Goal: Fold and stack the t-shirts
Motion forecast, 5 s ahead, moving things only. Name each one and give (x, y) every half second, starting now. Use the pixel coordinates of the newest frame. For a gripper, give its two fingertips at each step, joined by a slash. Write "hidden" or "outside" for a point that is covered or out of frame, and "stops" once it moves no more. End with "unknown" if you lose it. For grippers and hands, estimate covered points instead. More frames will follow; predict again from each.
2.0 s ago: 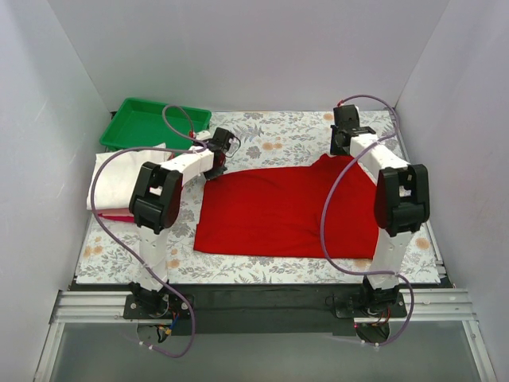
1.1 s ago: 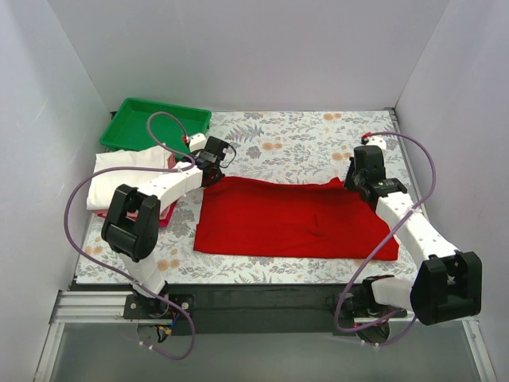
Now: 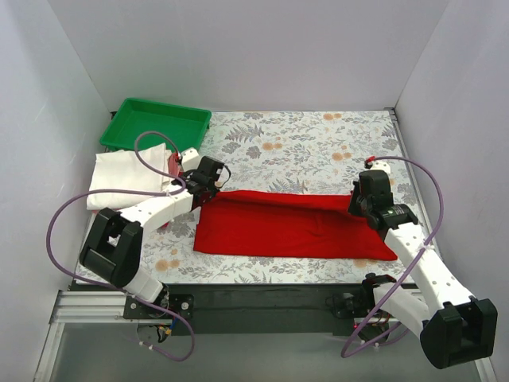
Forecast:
red t-shirt: (293, 225) (293, 225) (293, 225) (292, 226) (292, 226) (292, 226) (292, 226) (292, 225) (291, 217) (286, 197) (284, 193)
robot's left gripper: (205, 191)/(206, 191) (183, 205)/(205, 189) (216, 204)/(239, 194) (202, 219)/(225, 207) (198, 220)/(221, 207) (206, 209)/(229, 196) (210, 213)/(233, 201) (210, 213)/(233, 201) (212, 213)/(235, 202) (221, 227)/(245, 216) (276, 248)/(303, 247)
robot's right gripper: (353, 204)/(353, 204) (328, 231)/(354, 236) (316, 211)/(340, 214) (306, 228)/(328, 229) (310, 233)/(333, 233) (339, 218)/(366, 220) (358, 247)/(387, 251) (337, 222)/(365, 228) (328, 213)/(353, 221) (305, 160)/(325, 167) (266, 135)/(282, 137)

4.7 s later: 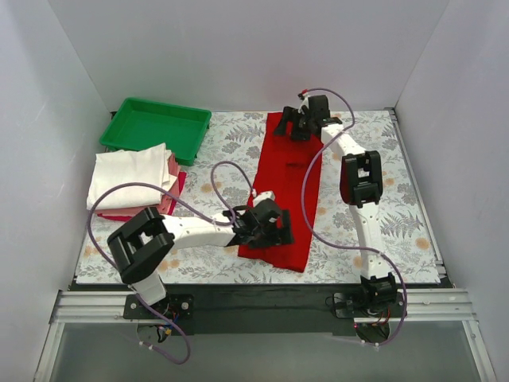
red t-shirt: (285, 193) (283, 193) (283, 193) (283, 193) (282, 195) (279, 200) (278, 202) (277, 202) (275, 191) (275, 179) (274, 173)
robot's left gripper: (269, 246)/(294, 243) (283, 247)/(310, 248) (271, 243)/(298, 245) (246, 260)/(264, 258) (258, 258)/(260, 258) (247, 269)/(249, 269) (248, 270)/(249, 270) (247, 272)/(248, 272) (253, 242)/(254, 242) (253, 196)/(254, 196) (244, 178)/(245, 178)
robot's right gripper: (273, 135)/(290, 138) (255, 135)/(271, 137) (287, 105)/(308, 104) (314, 202)/(333, 208) (317, 227)/(337, 233) (312, 258)/(330, 261) (311, 272)/(321, 273) (312, 277)/(312, 277) (306, 236)/(306, 236) (301, 198)/(301, 198) (301, 178)/(301, 178)

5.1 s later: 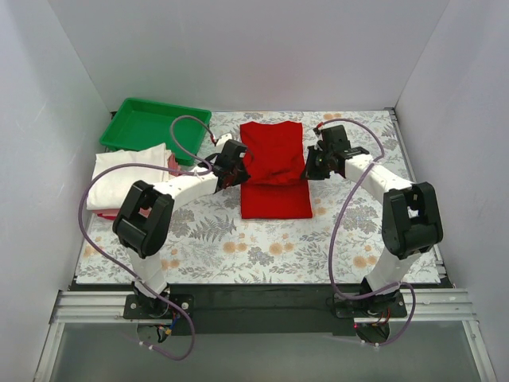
robot's left gripper: (244, 177)/(245, 177) (233, 176)/(254, 170) (212, 183)/(235, 172) (196, 186)/(219, 173) (195, 181)/(216, 167) (207, 183)/(227, 171) (222, 210)/(242, 200) (221, 218)/(242, 207) (232, 214)/(245, 208) (244, 214)/(246, 213) (246, 214)/(247, 214)
robot's right gripper: (302, 177)/(302, 177) (288, 171)/(308, 173) (269, 196)/(286, 190) (256, 194)/(273, 188) (258, 169)/(276, 164) (271, 164)/(292, 158) (256, 183)/(271, 180) (243, 162)/(257, 161) (301, 167)/(319, 170) (305, 207)/(320, 212) (308, 217)/(308, 217)

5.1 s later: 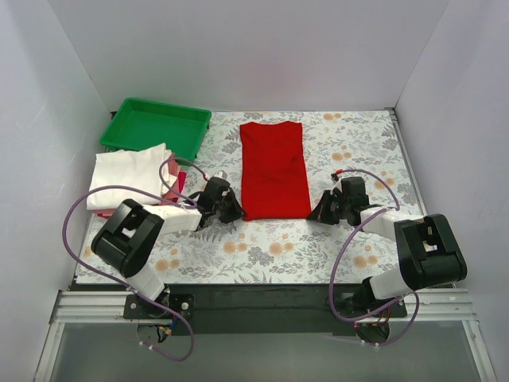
red t-shirt: (274, 171) (267, 192) (265, 200) (266, 194) (265, 190) (262, 187) stops
robot's left gripper: (246, 215)/(247, 215) (242, 233)/(243, 233) (241, 226)/(242, 226) (235, 202)/(236, 202) (223, 182)/(224, 181) (223, 175)/(224, 174) (212, 174)/(231, 163) (227, 173)/(246, 162) (230, 173)/(249, 161) (227, 170)/(247, 158) (220, 195)/(241, 183)
robot's right gripper: (308, 217)/(308, 217) (316, 230)/(316, 230) (320, 216)/(320, 216) (313, 184)/(313, 184) (300, 161)/(300, 161) (294, 157)/(294, 157) (284, 147)/(302, 153) (274, 172)/(291, 173) (272, 204)/(288, 205) (278, 190)/(296, 188) (324, 189)/(348, 194)

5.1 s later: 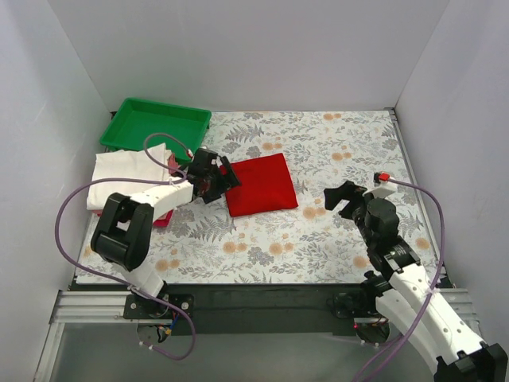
red t-shirt: (259, 185) (259, 185) (246, 187) (209, 185) (175, 172) (172, 164) (157, 156) (144, 159) (137, 162) (132, 163) (130, 166)
robot's left gripper: (220, 196)/(240, 184) (236, 191)/(237, 190) (219, 188)/(221, 188) (185, 160)/(187, 161) (159, 147)/(161, 148) (155, 141)/(157, 142) (131, 136)/(134, 136) (116, 143)/(118, 143) (109, 162)/(112, 162) (103, 158)/(106, 158) (73, 145)/(102, 140)
robot's right gripper: (326, 189)/(349, 195) (331, 188)/(355, 194) (340, 185)/(366, 193) (347, 185)/(374, 194) (349, 187)/(376, 196) (351, 186)/(378, 196) (352, 186)/(379, 196) stops

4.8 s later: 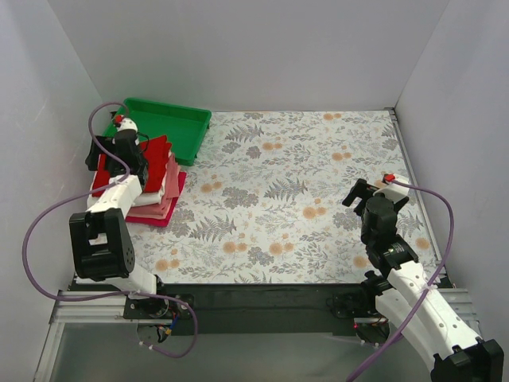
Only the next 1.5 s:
robot's left gripper: (87, 161)/(113, 161) (94, 121)/(123, 106) (228, 175)/(256, 173) (222, 181)/(251, 177)
robot's right gripper: (355, 187)/(382, 198) (356, 187)/(383, 197) (342, 194)/(369, 201) (339, 197)/(365, 203)

